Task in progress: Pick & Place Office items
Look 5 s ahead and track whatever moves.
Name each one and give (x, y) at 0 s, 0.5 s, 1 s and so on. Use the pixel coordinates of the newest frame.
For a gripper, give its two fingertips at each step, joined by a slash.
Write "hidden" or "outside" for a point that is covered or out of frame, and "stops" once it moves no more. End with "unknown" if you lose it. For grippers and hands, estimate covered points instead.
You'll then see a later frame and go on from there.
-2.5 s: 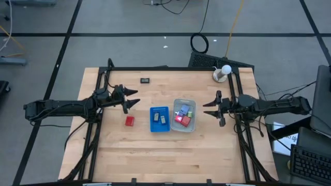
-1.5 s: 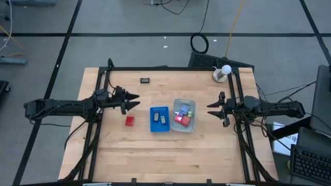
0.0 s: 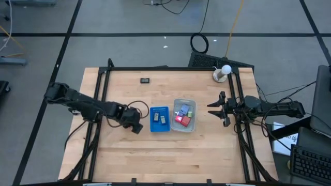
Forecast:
red box: hidden hidden hidden hidden hidden hidden hidden (133, 111) (147, 114) (160, 123) (169, 129)
robot's left gripper: (130, 126)/(137, 130) (119, 118)/(128, 122) (113, 110)/(122, 115) (111, 114)/(119, 119) (115, 114)/(123, 119) (117, 114)/(122, 118) (119, 111)/(124, 116) (121, 108)/(127, 112) (147, 112)/(149, 118) (162, 125)/(161, 131) (169, 131)/(167, 136)
robot's right gripper: (208, 111)/(207, 106) (208, 111)/(207, 106) (208, 111)/(207, 107) (207, 111)/(207, 106) (207, 112)/(207, 107) (207, 112)/(207, 107) (207, 112)/(207, 107) (207, 112)/(207, 107) (207, 112)/(206, 107) (200, 113)/(200, 108) (192, 119)/(191, 112)

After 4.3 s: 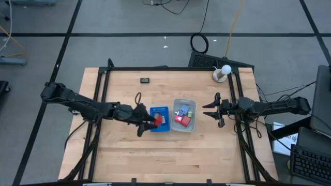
red box: (157, 120) (165, 127) (174, 133) (175, 133) (175, 132) (175, 133) (176, 133) (179, 131) (182, 130) (183, 130) (183, 115)
robot's left gripper: (157, 120)/(157, 126) (165, 127)/(163, 132) (173, 134)/(171, 139) (174, 132)/(172, 138) (174, 132)/(172, 138) (174, 132)/(172, 138) (174, 129)/(172, 135) (173, 120)/(169, 126) (160, 105)/(159, 113) (147, 102)/(148, 110) (139, 99)/(141, 107)
robot's right gripper: (203, 112)/(203, 107) (196, 115)/(195, 110) (185, 130)/(182, 119) (177, 139)/(173, 127) (176, 139)/(173, 129) (175, 136)/(174, 131) (175, 136)/(174, 131) (179, 134)/(178, 129) (184, 131)/(182, 127) (184, 132)/(183, 127) (184, 118)/(184, 114)

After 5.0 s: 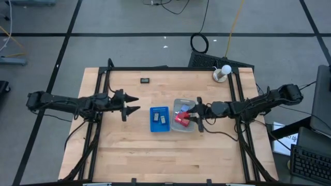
red box: (183, 115) (185, 110) (184, 108) (183, 106) (183, 104) (180, 105) (178, 107) stops
robot's left gripper: (139, 99)/(141, 107) (138, 96)/(140, 103) (138, 96)/(140, 103) (138, 96)/(140, 103) (138, 96)/(140, 103) (138, 96)/(140, 103) (138, 96)/(140, 103) (138, 97)/(141, 104) (138, 97)/(143, 101) (136, 87)/(142, 91) (142, 78)/(147, 84)
robot's right gripper: (184, 118)/(184, 114) (185, 113)/(186, 109) (182, 107)/(183, 104) (182, 107)/(184, 104) (182, 107)/(184, 103) (181, 113)/(182, 108) (180, 119)/(180, 114) (193, 122)/(191, 117) (207, 121)/(204, 115) (207, 115)/(205, 109) (207, 115)/(205, 109)

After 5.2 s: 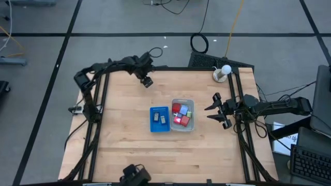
small black eraser: hidden hidden hidden hidden hidden hidden hidden (153, 84) (153, 83) (155, 97) (157, 117)
robot's left gripper: (144, 76)/(148, 82) (142, 77)/(145, 83) (143, 78)/(145, 85) (145, 81)/(146, 88) (145, 85)/(145, 92) (146, 85)/(147, 92) (147, 88)/(147, 92) (147, 86)/(148, 90) (151, 81)/(152, 85) (153, 96)/(152, 100) (158, 119)/(156, 123)

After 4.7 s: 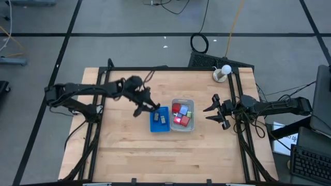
small black eraser: (156, 107) (158, 123) (158, 123) (159, 123) (161, 125) (161, 125) (161, 126) stops
robot's left gripper: (155, 107)/(154, 111) (158, 123)/(156, 128) (158, 122)/(156, 127) (159, 123)/(157, 128) (160, 123)/(159, 128) (160, 122)/(160, 127) (160, 122)/(160, 127) (160, 120)/(160, 128) (152, 111)/(150, 120) (136, 104)/(134, 113) (135, 107)/(133, 116)

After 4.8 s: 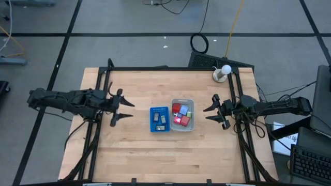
robot's left gripper: (135, 106)/(133, 115) (133, 106)/(132, 115) (127, 101)/(127, 110) (124, 100)/(124, 109) (124, 100)/(124, 108) (128, 103)/(127, 111) (130, 105)/(129, 114) stops
robot's right gripper: (206, 117)/(204, 111) (206, 117)/(204, 111) (206, 117)/(204, 111) (206, 117)/(204, 111) (206, 117)/(204, 111) (206, 117)/(204, 111) (206, 117)/(204, 111) (206, 117)/(204, 111) (207, 112)/(206, 107) (214, 111)/(212, 105) (214, 110)/(212, 104)

